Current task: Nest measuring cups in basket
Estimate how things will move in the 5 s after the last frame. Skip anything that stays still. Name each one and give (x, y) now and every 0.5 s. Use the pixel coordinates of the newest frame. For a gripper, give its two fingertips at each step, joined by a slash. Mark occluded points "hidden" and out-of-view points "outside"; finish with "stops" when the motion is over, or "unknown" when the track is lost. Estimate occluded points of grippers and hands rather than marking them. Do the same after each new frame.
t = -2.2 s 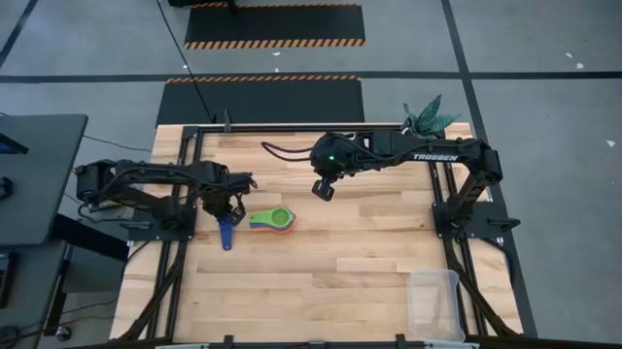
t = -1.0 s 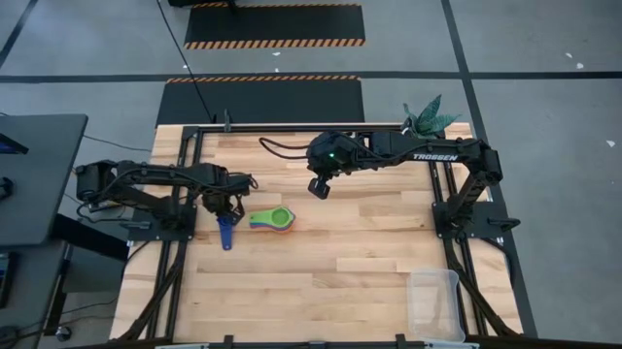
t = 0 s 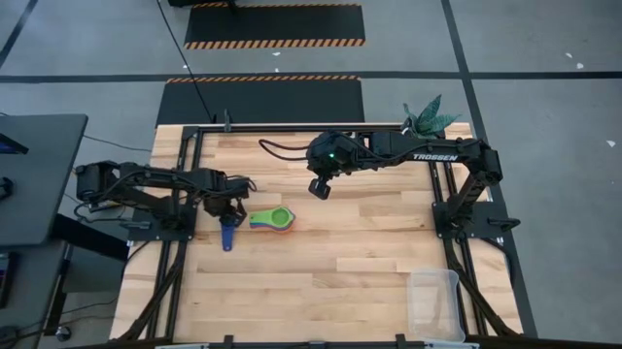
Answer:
blue measuring cup: (226, 230) (228, 226) (229, 223) (235, 219) (256, 214) (263, 219) (268, 221) (273, 225) (276, 227) (280, 227) (287, 226)
robot's left gripper: (222, 216)/(227, 219) (223, 216)/(223, 216) (215, 216)/(216, 216) (240, 198)/(240, 198) (269, 204)/(269, 204) (277, 212)/(277, 212) (280, 210)/(278, 212) (279, 206)/(276, 210) (267, 199)/(265, 203) (254, 215)/(254, 215) (262, 234)/(262, 234)
robot's right gripper: (308, 168)/(308, 168) (308, 168)/(308, 168) (308, 168)/(308, 167) (316, 154)/(316, 154) (317, 152)/(317, 152) stops

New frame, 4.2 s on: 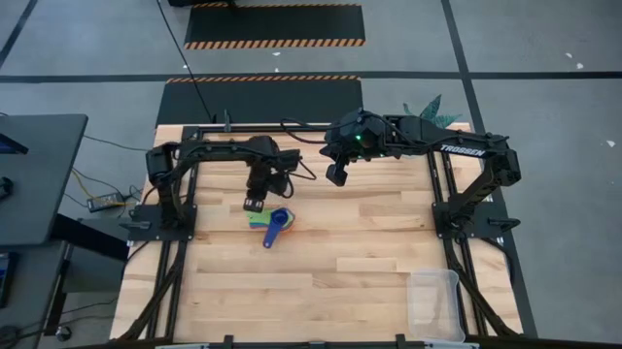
blue measuring cup: (276, 227) (283, 226) (290, 226) (293, 226) (293, 226) (291, 227) (290, 229) (288, 231) (286, 233) stops
stack of measuring cups with green top: (273, 219) (276, 224) (280, 230) stops
robot's left gripper: (257, 203)/(257, 203) (255, 221)/(255, 221) (269, 241)/(269, 241) (259, 232)/(259, 232) (248, 221)/(248, 221) (265, 234)/(265, 234) (274, 248)/(274, 248) (286, 250)/(286, 250) (284, 251)/(284, 251) (258, 231)/(258, 231) (262, 209)/(262, 209)
robot's right gripper: (320, 152)/(320, 152) (320, 152)/(320, 152) (320, 152)/(320, 152) (328, 160)/(328, 160) (335, 191)/(335, 191) (323, 206)/(323, 206) (306, 226)/(306, 226) (298, 242)/(298, 242) (303, 240)/(303, 240) (288, 246)/(288, 246) (275, 258)/(275, 258)

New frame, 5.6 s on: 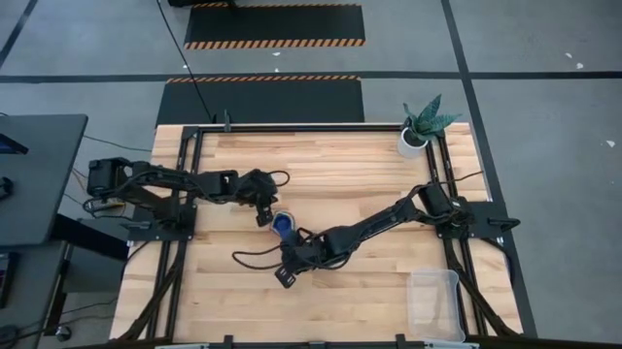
robot's left gripper: (278, 200)/(278, 200) (280, 206)/(280, 206) (275, 215)/(275, 215) (274, 221)/(274, 221) (273, 222)/(273, 222) (271, 211)/(271, 211) (264, 210)/(264, 210) (260, 225)/(260, 225) (272, 247)/(272, 247) (283, 253)/(283, 253) (300, 249)/(300, 249)
robot's right gripper: (285, 263)/(285, 263) (292, 256)/(292, 256) (297, 251)/(297, 251) (298, 246)/(298, 246) (308, 248)/(308, 248) (284, 259)/(284, 259) (271, 253)/(271, 253) (273, 248)/(273, 248) (287, 231)/(287, 231) (291, 221)/(291, 221) (296, 222)/(296, 222)

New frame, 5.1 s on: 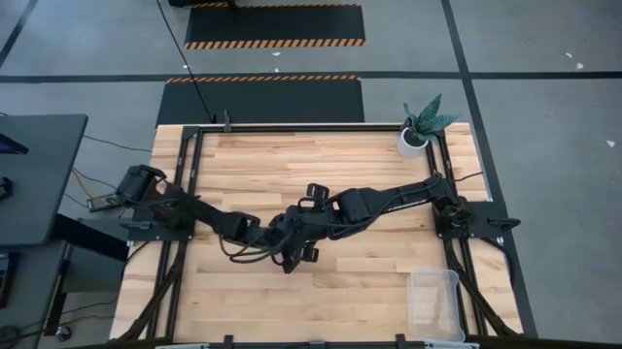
robot's left gripper: (304, 247)/(304, 247) (292, 246)/(292, 246) (246, 224)/(246, 224) (220, 215)/(220, 215) (214, 218)/(214, 218) (209, 216)/(209, 216) (209, 215)/(209, 216) (209, 216)/(209, 216) (224, 233)/(224, 234) stops
robot's right gripper: (296, 222)/(296, 222) (299, 223)/(299, 223) (313, 217)/(313, 217) (322, 213)/(322, 213) (323, 214)/(323, 214) (310, 239)/(310, 234) (295, 271)/(295, 252) (294, 275)/(293, 255) (290, 262)/(290, 242) (298, 255)/(298, 236) (296, 260)/(294, 242)

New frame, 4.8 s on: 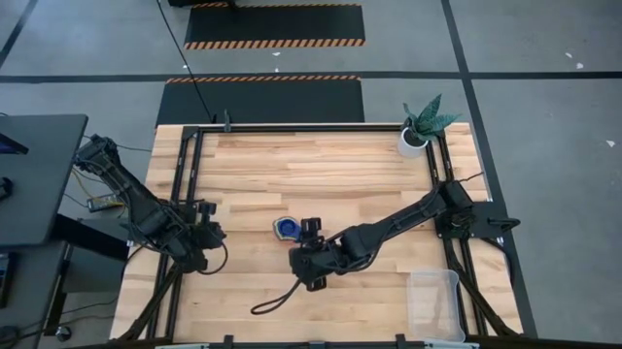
robot's right gripper: (297, 259)/(295, 241) (294, 263)/(290, 246) (288, 261)/(284, 245) (283, 250)/(281, 234) (287, 248)/(285, 231) (291, 242)/(289, 226) (293, 247)/(290, 231) (289, 246)/(286, 230) (290, 247)/(290, 231) (292, 270)/(288, 253) (301, 264)/(301, 248)

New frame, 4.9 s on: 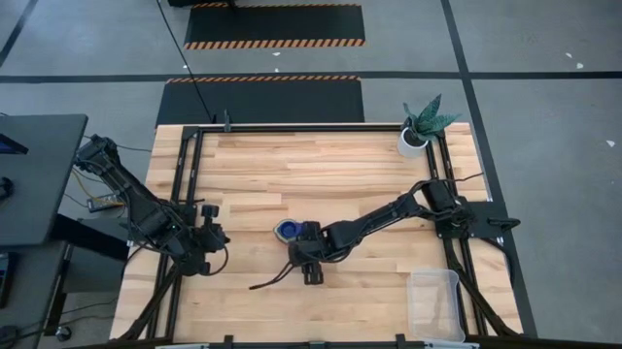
robot's right gripper: (302, 264)/(301, 248) (298, 261)/(297, 244) (297, 246)/(294, 230) (299, 248)/(294, 233) (297, 247)/(291, 234) (301, 244)/(293, 231) (303, 241)/(295, 230) (302, 240)/(293, 229) (300, 247)/(292, 235) stops

